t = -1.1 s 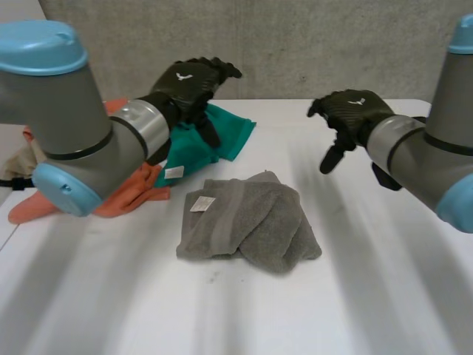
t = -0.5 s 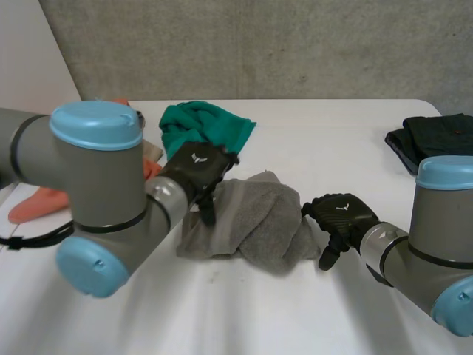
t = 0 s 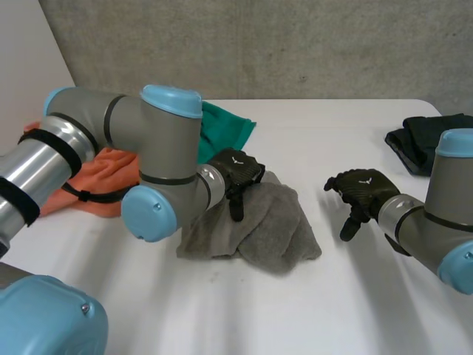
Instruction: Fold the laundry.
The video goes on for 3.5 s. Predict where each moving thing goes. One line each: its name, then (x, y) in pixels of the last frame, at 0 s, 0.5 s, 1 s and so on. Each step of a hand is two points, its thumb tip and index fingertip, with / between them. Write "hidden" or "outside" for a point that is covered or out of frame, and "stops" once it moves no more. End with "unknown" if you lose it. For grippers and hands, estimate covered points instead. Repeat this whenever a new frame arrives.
gray towel: (248, 221) (240, 192) (249, 127) (288, 178) (300, 193) (283, 173) (266, 108) (281, 92)
left robot hand: (237, 219)/(258, 181) (204, 156)/(225, 135) (171, 74)/(186, 57) (176, 158)/(189, 141) (162, 143)/(176, 125) (152, 117)/(166, 99) (130, 57)/(141, 43) (129, 70)/(139, 52)
right robot hand: (344, 238)/(326, 189) (331, 192)/(304, 146) (331, 126)/(323, 110) (359, 188)/(344, 164) (404, 215)/(385, 164) (411, 197)/(386, 167) (434, 96)/(425, 83) (415, 115)/(406, 100)

